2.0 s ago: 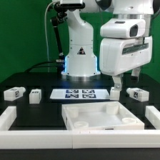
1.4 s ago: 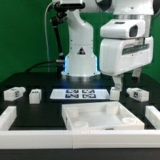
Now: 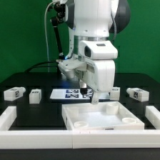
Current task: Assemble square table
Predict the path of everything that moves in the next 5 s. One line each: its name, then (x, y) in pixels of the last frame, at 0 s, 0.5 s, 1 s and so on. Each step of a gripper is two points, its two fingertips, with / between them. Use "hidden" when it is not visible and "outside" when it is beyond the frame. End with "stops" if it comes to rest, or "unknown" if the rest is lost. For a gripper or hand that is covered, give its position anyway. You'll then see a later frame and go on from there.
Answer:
white square tabletop: (100, 119) (100, 119) (100, 119) (103, 118) (103, 118) (122, 121) stops
gripper: (93, 103)/(83, 95) (92, 107)/(83, 98) (92, 115)/(83, 106) (87, 110)/(87, 110) (87, 110)/(87, 110) (112, 112)/(112, 111) (114, 113)/(114, 112) (115, 116)/(113, 108) (115, 118)/(113, 106) (119, 103)/(121, 94) (131, 90)/(140, 84)

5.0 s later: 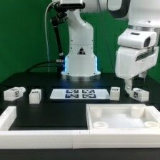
white table leg: (138, 94) (138, 94) (138, 94) (138, 94) (138, 94) (138, 94) (138, 94) (138, 94) (138, 94) (135, 74) (133, 69)
gripper: (131, 90)/(140, 84) (135, 88)/(151, 85) (149, 84)/outside (138, 84)/(152, 82) (138, 85)/(153, 83) (139, 87)/(154, 86) (137, 95)/(151, 93) (141, 94)/(147, 93) (141, 94)/(147, 93) (133, 68)/(140, 67) (134, 69)/(141, 69)

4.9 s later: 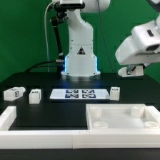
white table leg: (132, 72) (136, 56) (140, 60) (153, 62) (149, 68) (144, 74) (140, 80) (143, 100) (147, 103) (151, 106) (152, 108)
gripper: (133, 69)/(140, 69) (136, 50)/(144, 50) (137, 50)/(146, 50) (146, 52)/(156, 49) (135, 63)/(145, 62) (135, 68)/(146, 67) (133, 70)/(144, 68) (135, 89)/(147, 88) (144, 91)/(155, 89) (146, 96)/(157, 94) (145, 98)/(157, 97)

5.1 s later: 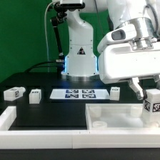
gripper: (146, 99)/(157, 97) (139, 100)/outside (138, 100)/outside (145, 95)/outside (155, 94)/outside (147, 93)/outside (150, 92)/outside (143, 104)/outside (147, 105)/outside (147, 105)/outside (143, 104)/(158, 103)

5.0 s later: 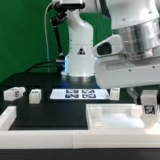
white table leg: (150, 109) (149, 110) (148, 109) (146, 109) (147, 110) (147, 110) (149, 109) (151, 108) (150, 108) (150, 109) (152, 110)
gripper: (143, 104)/(158, 103) (142, 105)/(157, 104) (143, 103)/(153, 105) (142, 104)/outside (137, 107)/outside (132, 111)/outside (136, 110)/(156, 103) (142, 108)/(156, 105) (143, 107)/(157, 108) (144, 106)/(153, 108) (147, 106)/(154, 109)

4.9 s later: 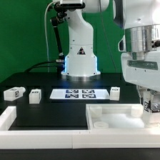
gripper: (147, 106)/(154, 109) (141, 102)/outside (142, 100)/outside (147, 101)/outside (151, 100)/outside (156, 100)/outside (150, 99)/outside (140, 102)/outside (144, 104)/outside (147, 104)/(159, 107) (148, 104)/(153, 108)

